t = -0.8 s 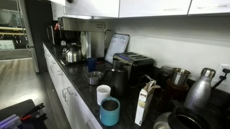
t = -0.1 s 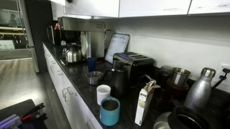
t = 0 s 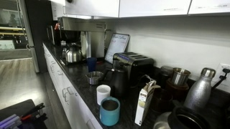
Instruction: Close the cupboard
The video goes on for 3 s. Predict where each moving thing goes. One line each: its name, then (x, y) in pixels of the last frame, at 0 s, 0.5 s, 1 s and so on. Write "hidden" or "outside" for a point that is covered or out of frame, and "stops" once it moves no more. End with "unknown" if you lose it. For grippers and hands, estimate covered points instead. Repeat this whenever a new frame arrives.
white cupboard door: (58, 3) (58, 3) (58, 3) (59, 3) (60, 7) stops

